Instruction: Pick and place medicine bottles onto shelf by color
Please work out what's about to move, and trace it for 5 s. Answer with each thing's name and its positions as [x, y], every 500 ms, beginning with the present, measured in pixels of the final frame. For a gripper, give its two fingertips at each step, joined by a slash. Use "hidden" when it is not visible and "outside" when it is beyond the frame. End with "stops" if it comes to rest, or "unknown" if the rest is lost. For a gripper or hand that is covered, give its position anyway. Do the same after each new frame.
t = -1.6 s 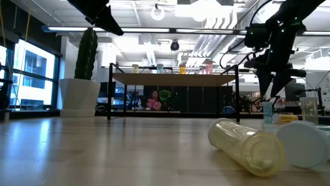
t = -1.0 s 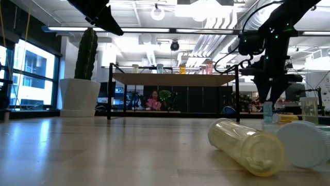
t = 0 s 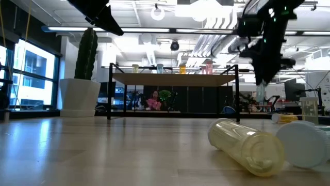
light blue medicine bottle: [260, 93] [233, 62] [205, 32] [182, 33] [159, 34] [154, 31] [154, 30] [154, 30] [151, 26] [147, 22] [146, 25]
robot's left gripper: [121, 35]/[123, 35] [123, 34]/[123, 33] [126, 34]/[126, 32] [140, 41]/[141, 39] [148, 45]/[148, 42] [150, 42]/[150, 38] [150, 41]/[150, 39] [150, 41]/[150, 39] [156, 31]/[157, 29] [149, 32]/[151, 30] [148, 32]/[149, 29]
robot's right gripper: [259, 85]/[263, 86] [238, 41]/[242, 42] [206, 25]/[209, 29] [173, 29]/[175, 33] [158, 28]/[160, 33] [156, 25]/[158, 30] [156, 26]/[158, 31] [155, 24]/[158, 31] [159, 4]/[163, 15] outside/[159, 5] outside/[150, 5]

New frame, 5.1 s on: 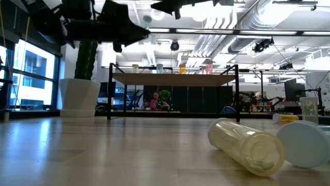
light blue medicine bottle: [145, 25] [147, 33] [147, 36] [147, 36] [147, 36] [147, 37] [151, 38] [158, 40] [155, 56] [162, 58] [173, 62]
robot's left gripper: [149, 36]/[150, 33] [149, 45]/[151, 43] [149, 45]/[151, 43] [149, 45]/[151, 43] [149, 45]/[151, 43] [150, 46]/[152, 43] [147, 47]/[151, 43] [137, 40]/[139, 36] [132, 46]/[135, 43] [131, 46]/[135, 43] [131, 49]/[134, 47]
robot's right gripper: outside/[150, 6] [148, 18]/[150, 25] [146, 23]/[148, 31] [145, 27]/[147, 35] [146, 29]/[147, 34] [146, 30]/[147, 34] [152, 26]/[153, 30] [159, 26]/[160, 29] [153, 49]/[154, 51] [159, 51]/[160, 54] [169, 52]/[169, 55]

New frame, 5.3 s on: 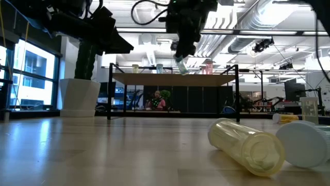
light blue medicine bottle: [181, 65] [165, 58] [160, 64] [159, 69] stops
robot's left gripper: [130, 52]/[133, 49] [131, 49]/[134, 46] [131, 48]/[134, 45] [131, 48]/[134, 46] [131, 48]/[134, 46] [131, 48]/[134, 46] [130, 50]/[134, 48] [131, 50]/[134, 47] [130, 51]/[133, 49] [132, 50]/[134, 47] [134, 46]/[135, 40]
robot's right gripper: [177, 58]/[177, 61] [162, 47]/[163, 49] [156, 55]/[158, 57] [156, 64]/[158, 66] [157, 65]/[159, 66] [157, 59]/[159, 62] [159, 47]/[161, 52] [167, 45]/[169, 50] [187, 42]/[189, 45] [213, 47]/[215, 49] [240, 42]/[244, 46]

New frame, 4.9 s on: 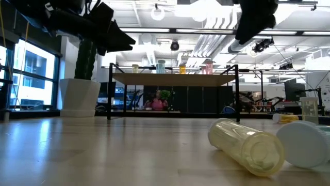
orange medicine bottle: hidden hidden hidden hidden hidden hidden hidden hidden hidden [17, 86] [97, 88]
robot's left gripper: [133, 48]/[135, 43] [126, 30]/[122, 16] outside outside outside outside outside outside outside [18, 125]/outside [117, 105]/[114, 103]
robot's right gripper: [237, 40]/[240, 45] [236, 48]/[240, 51] [223, 38]/[228, 43] [220, 34]/[225, 41] [218, 31]/[222, 38] [219, 31]/[223, 38] [218, 30]/[222, 38] [217, 28]/[221, 36] [217, 28]/[221, 36] [209, 17]/[211, 27] [194, 12]/[194, 25]

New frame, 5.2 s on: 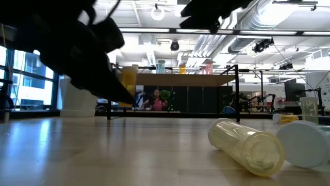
orange medicine bottle: [127, 87] [146, 89] [157, 83] [167, 77] [172, 70] [172, 69] [174, 67] [174, 67] [175, 64] [177, 55] [186, 28]
robot's left gripper: [134, 104]/[132, 103] [152, 102]/[151, 101] [165, 92]/[165, 92] [169, 86]/[170, 86] [173, 80]/[175, 80] [174, 79]/[176, 79] [177, 76]/[178, 76] [177, 76]/[178, 75] [175, 76]/[178, 76] [162, 64]/[164, 63] [149, 58]/[152, 57]
robot's right gripper: [180, 16]/[180, 27] [160, 31]/[160, 41] [160, 36]/[160, 44] [167, 51]/[167, 57] [169, 56]/[170, 61] [170, 57]/[170, 61] [170, 59]/[171, 62] [171, 60]/[171, 62] [173, 62]/[173, 64] [173, 48]/[174, 50] [182, 21]/[183, 22]

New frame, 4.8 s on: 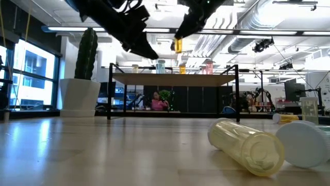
orange medicine bottle: [178, 44] [195, 18] [192, 44] [184, 60] [183, 68] [184, 68] stops
robot's left gripper: [154, 58]/[157, 58] [143, 58]/[147, 56] [144, 58]/[147, 56] [144, 58]/[147, 56] [144, 58]/[147, 56] [143, 58]/[147, 56] [144, 58]/[147, 56] [143, 58]/[147, 56] [143, 59]/[146, 57] [142, 61]/[144, 60] [138, 61]/[141, 60]
robot's right gripper: [176, 38]/[177, 39] [197, 5]/[198, 7] [188, 42]/[190, 44] [181, 54]/[183, 56] [180, 61]/[182, 63] [181, 62]/[183, 64] [181, 63]/[184, 64] [182, 63]/[185, 65] [181, 57]/[184, 58] [192, 55]/[195, 57] [210, 58]/[211, 60]

